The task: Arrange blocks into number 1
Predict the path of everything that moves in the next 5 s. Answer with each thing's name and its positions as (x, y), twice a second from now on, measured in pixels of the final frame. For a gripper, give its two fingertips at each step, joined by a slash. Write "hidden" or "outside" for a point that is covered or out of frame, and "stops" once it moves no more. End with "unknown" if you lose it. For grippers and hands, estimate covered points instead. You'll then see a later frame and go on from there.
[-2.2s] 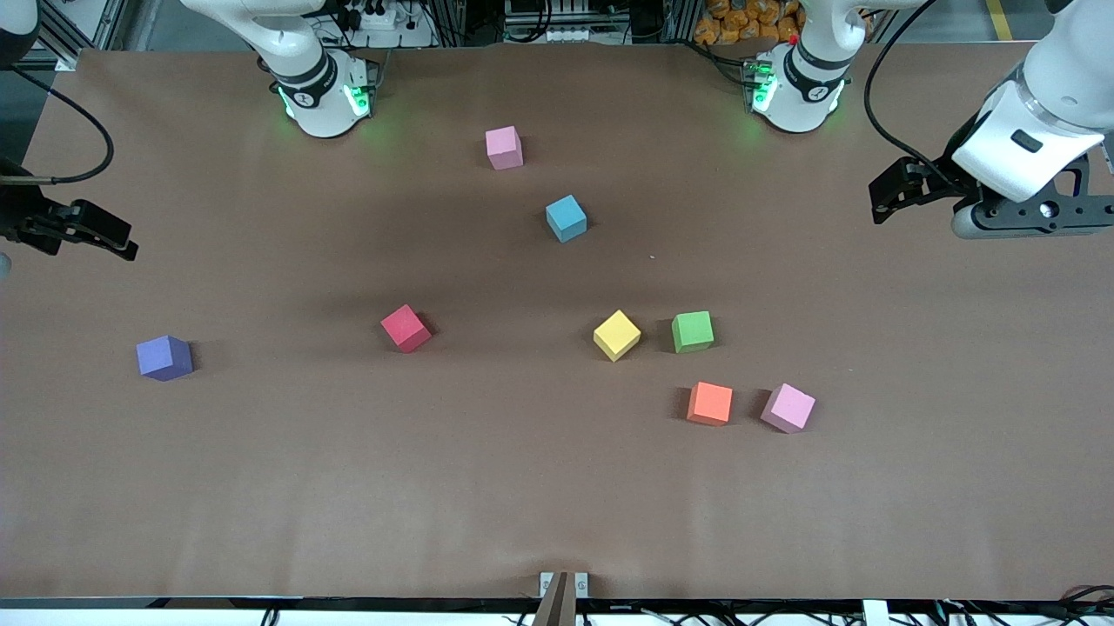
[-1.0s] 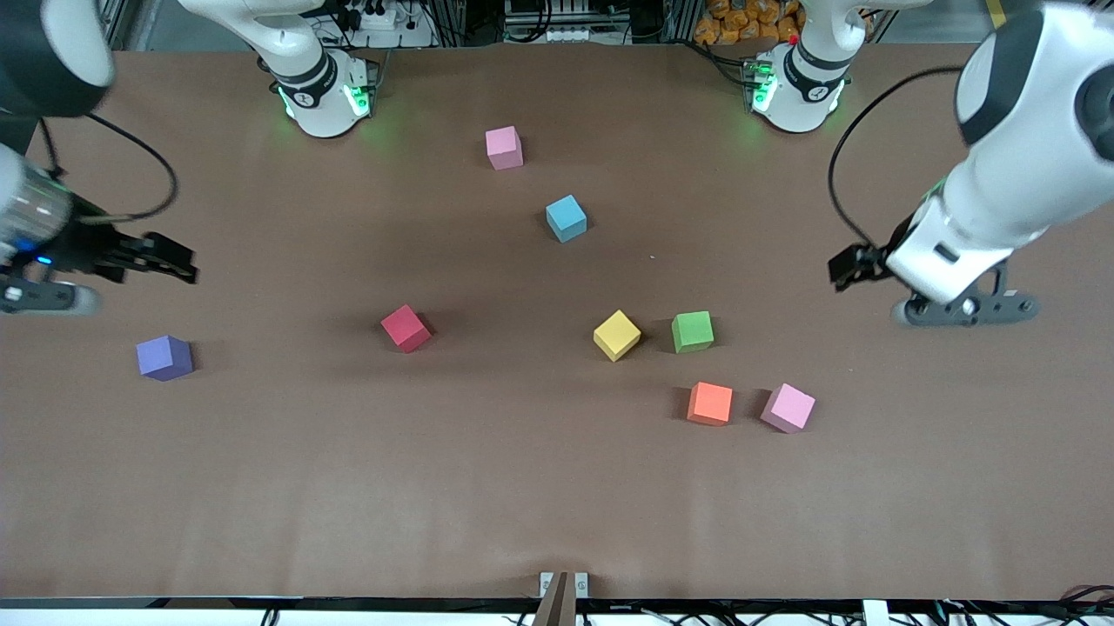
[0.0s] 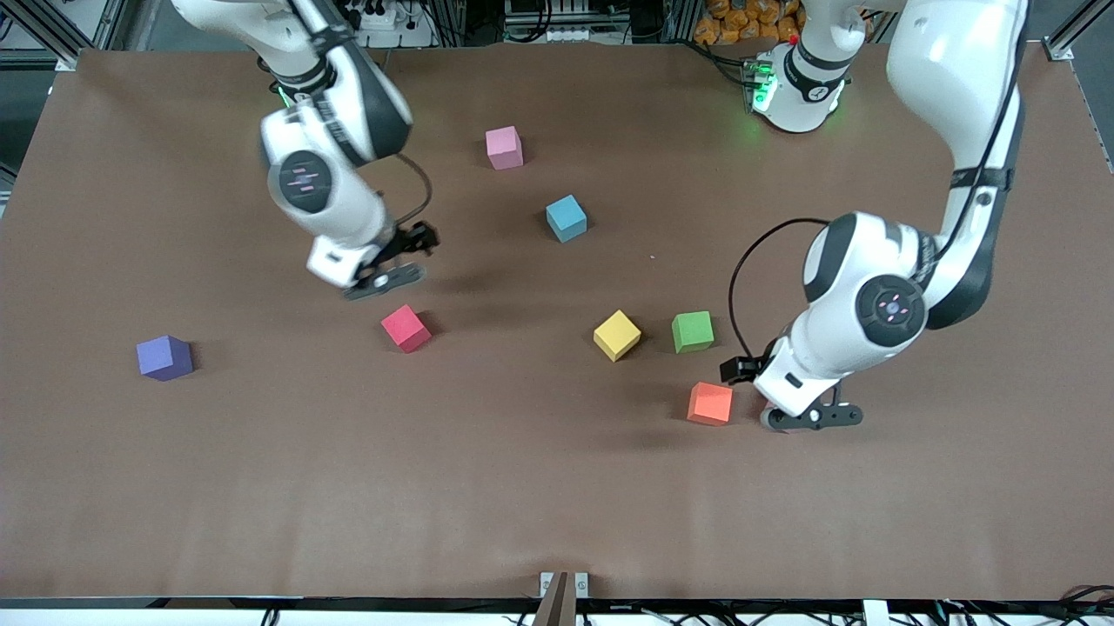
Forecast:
pink block: (503, 148) (503, 148) (503, 148) (503, 148) (506, 149) (509, 152) (509, 158) (510, 164) (510, 177) (511, 191) (517, 199)
robot's left gripper: (731, 381)/(785, 378) (702, 387)/(753, 387) (688, 387)/(737, 389) (686, 397)/(734, 400) (687, 402)/(733, 404) (693, 404)/(724, 406) (695, 411)/(726, 412) (696, 411)/(727, 413) (697, 412)/(728, 413) (701, 415)/(733, 417) (683, 405)/(714, 407)
robot's right gripper: (380, 265)/(427, 250) (440, 209)/(481, 192) (474, 180)/(511, 162) (480, 172)/(517, 154) (485, 167)/(521, 149) (484, 165)/(521, 147) (483, 157)/(521, 143) (485, 151)/(521, 139) (492, 155)/(518, 147) (491, 186)/(520, 179) (500, 188)/(530, 188)

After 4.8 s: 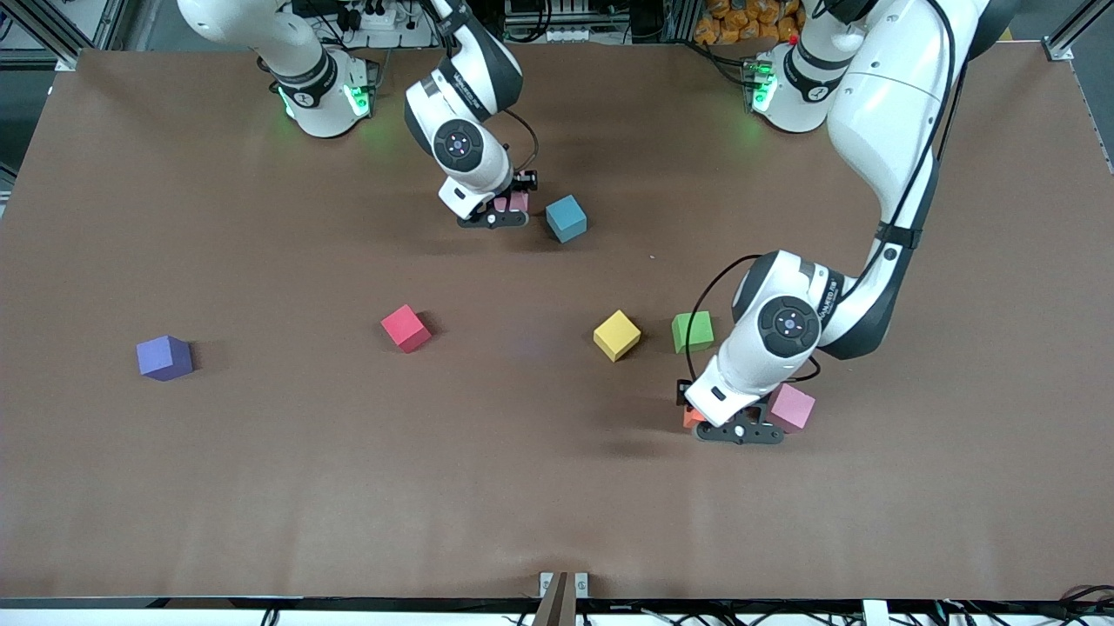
pink block: (512, 202) (525, 191) (525, 176) (519, 174) (519, 174) (519, 174) hidden (519, 174) (519, 174) hidden hidden
orange block: (705, 410) (682, 399) (674, 389) (667, 386) (630, 362) (568, 303) (527, 248) (522, 231) (521, 225) (520, 216) (519, 207)
robot's left gripper: (689, 408)/(721, 410) (662, 393)/(693, 395) (658, 382)/(689, 384) (656, 382)/(688, 384) (616, 361)/(647, 361) (543, 299)/(573, 298) (504, 235)/(532, 231) (509, 227)/(536, 222) (507, 225)/(533, 221) (502, 210)/(528, 207) (503, 203)/(529, 200)
robot's right gripper: (495, 188)/(525, 187) (511, 174)/(541, 171) (509, 165)/(539, 163) (500, 168)/(538, 166) (447, 187)/(495, 183) (364, 248)/(414, 255) (315, 291)/(361, 308) (331, 312)/(370, 337) (360, 312)/(390, 348) (369, 309)/(399, 343) (380, 310)/(410, 343)

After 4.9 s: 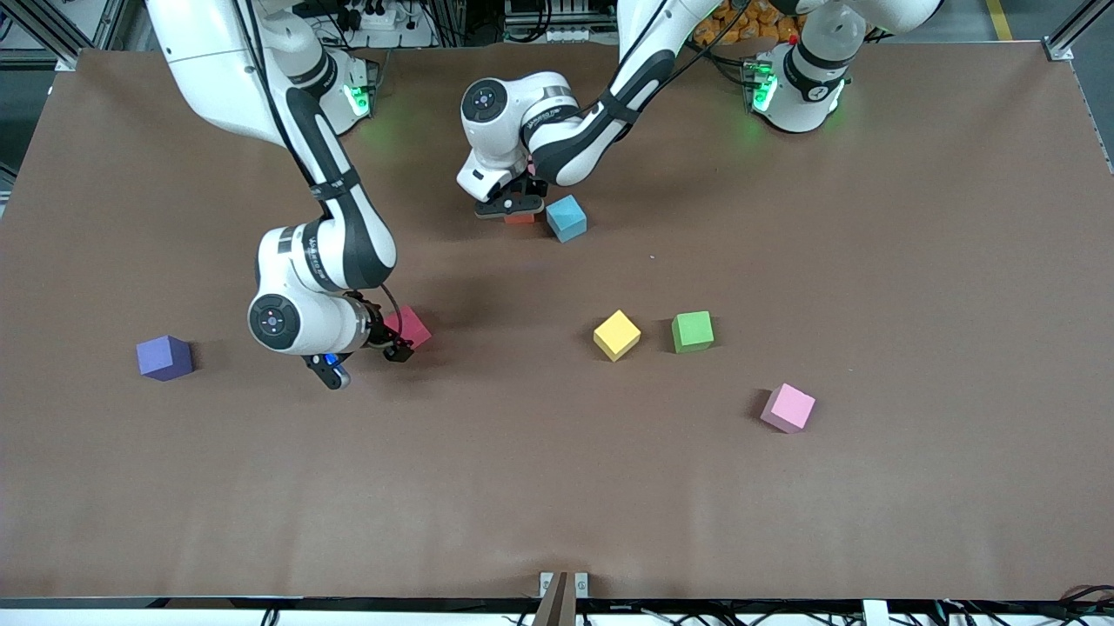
red block: (406, 327) (406, 327) (406, 327) (406, 327) (401, 329) (394, 330) (380, 337) (371, 342) (362, 346) (355, 349) (347, 352)
robot's left gripper: (503, 204)/(529, 201) (500, 203)/(535, 199) (498, 219)/(543, 209) (532, 236)/(573, 219) (548, 236)/(587, 216) (552, 233)/(590, 213) (551, 234)/(588, 214) (551, 227)/(579, 213) (546, 236)/(569, 225) (529, 263)/(556, 257) (514, 253)/(540, 250)
robot's right gripper: (379, 310)/(409, 343) (389, 309)/(419, 340) (388, 310)/(417, 338) (396, 318)/(417, 336) (390, 323)/(413, 337) (383, 325)/(408, 335) (365, 332)/(392, 340) (356, 339)/(383, 345) (347, 347)/(374, 354) (337, 350)/(365, 358) (330, 349)/(358, 357)

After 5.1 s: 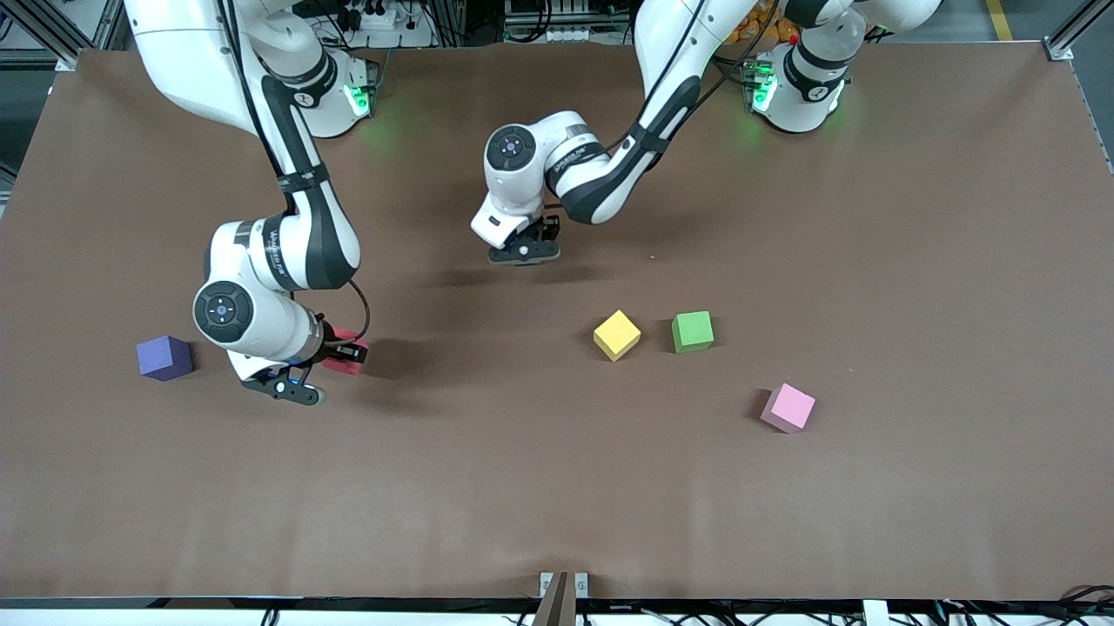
red block: (345, 353) (348, 351) (351, 350) (352, 349) (352, 349) (357, 348) (408, 328) (471, 303) (512, 275) (515, 262) (515, 254)
robot's left gripper: (510, 247)/(536, 244) (505, 238)/(531, 236) (504, 233)/(529, 231) (503, 229)/(528, 228) (502, 234)/(543, 231) (505, 267)/(551, 260) (556, 328)/(604, 312) (622, 375)/(667, 352) (668, 383)/(713, 360) (681, 373)/(727, 354) (678, 352)/(725, 337)
robot's right gripper: (330, 347)/(357, 355) (330, 346)/(358, 354) (336, 345)/(365, 352) (337, 344)/(365, 351) (337, 344)/(366, 351) (341, 344)/(369, 350) (387, 336)/(416, 340) (464, 303)/(492, 302) (511, 276)/(538, 273) (507, 265)/(533, 262) (509, 254)/(535, 252)

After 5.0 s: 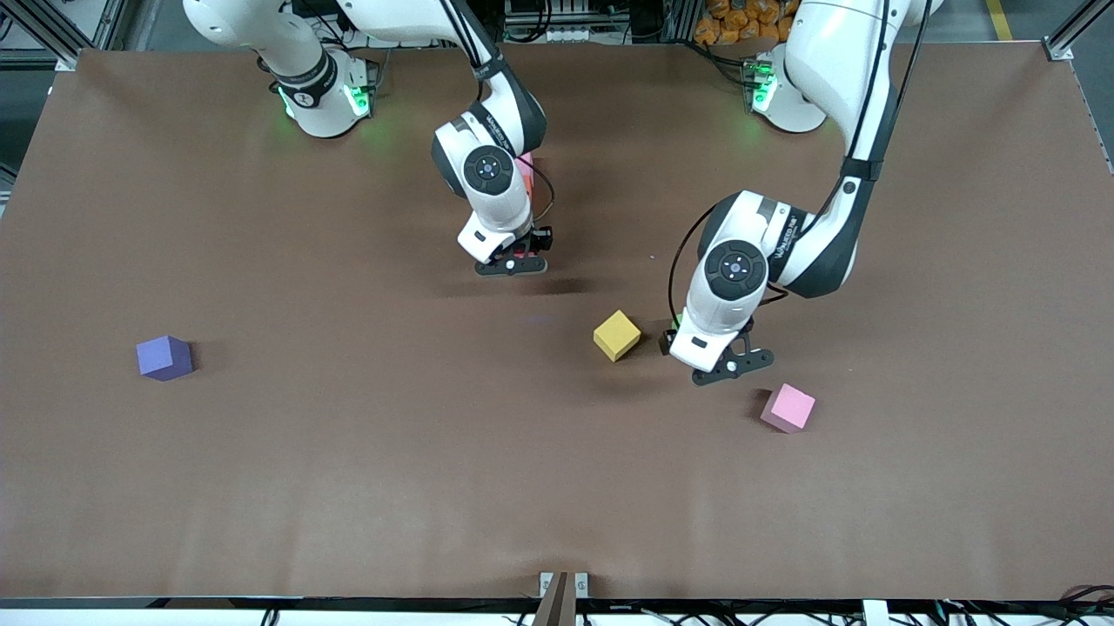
green block: (693, 330) hidden hidden hidden hidden hidden hidden (667, 339) hidden hidden (541, 294)
yellow block: (616, 334) (616, 334) (616, 334) (616, 334) (616, 334) (616, 334) (616, 334) (616, 334) (603, 335) (592, 336) (592, 336)
robot's left gripper: (676, 351)/(723, 337) (667, 342)/(713, 329) (667, 331)/(713, 320) (670, 325)/(715, 317) (674, 325)/(720, 319) (677, 338)/(719, 332) (675, 336)/(704, 332) (648, 341)/(678, 336) (565, 314)/(594, 308) (532, 299)/(560, 295) (520, 293)/(548, 290)
robot's right gripper: (509, 254)/(535, 252) (503, 247)/(532, 245) (491, 251)/(536, 248) (380, 299)/(431, 287) (284, 360)/(341, 349) (161, 348)/(227, 342) (106, 303)/(173, 304) (83, 271)/(152, 273) (86, 267)/(155, 271) (87, 273)/(156, 276) (90, 276)/(158, 280)

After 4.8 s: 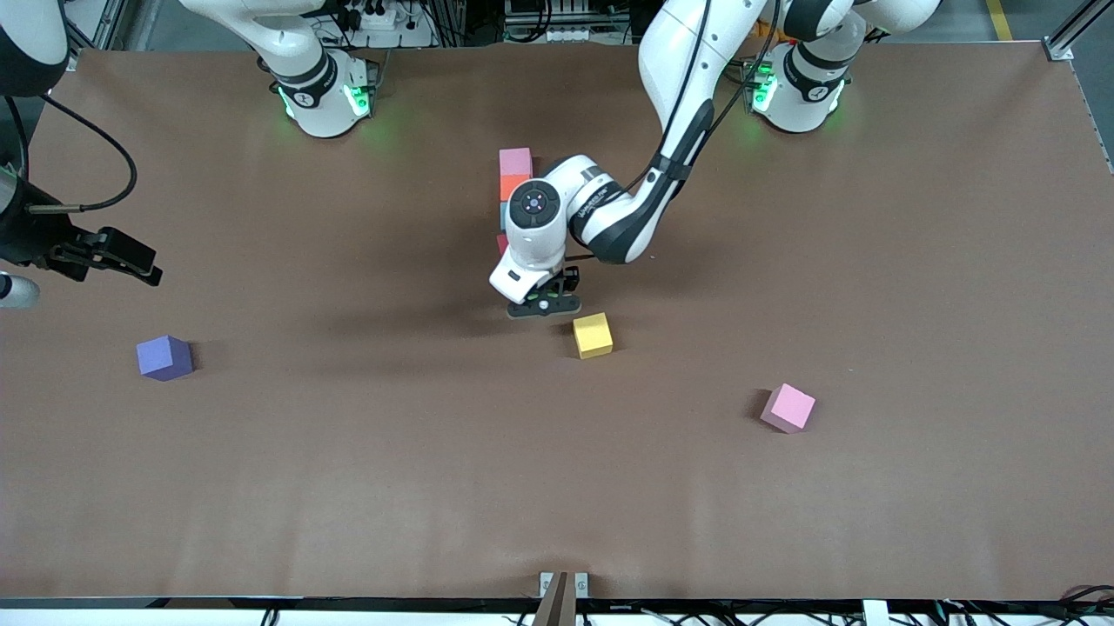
green block: (541, 294) hidden hidden hidden hidden hidden (517, 275) stops
robot's left gripper: (525, 297)/(553, 294) (512, 282)/(540, 280) (510, 279)/(538, 277) (508, 279)/(536, 278) (504, 280)/(532, 279) (500, 274)/(528, 273) (496, 277)/(540, 275) (530, 324)/(577, 316) (608, 368)/(657, 351) (714, 404)/(763, 376) (813, 396)/(867, 373)
robot's right gripper: (90, 276)/(158, 280) (91, 276)/(159, 280) (91, 276)/(159, 280) (91, 276)/(159, 280) (91, 276)/(159, 280) (95, 281)/(163, 284) (98, 283)/(166, 286) (100, 286)/(168, 289) (106, 286)/(174, 288) (101, 288)/(170, 290) (118, 278)/(185, 289)

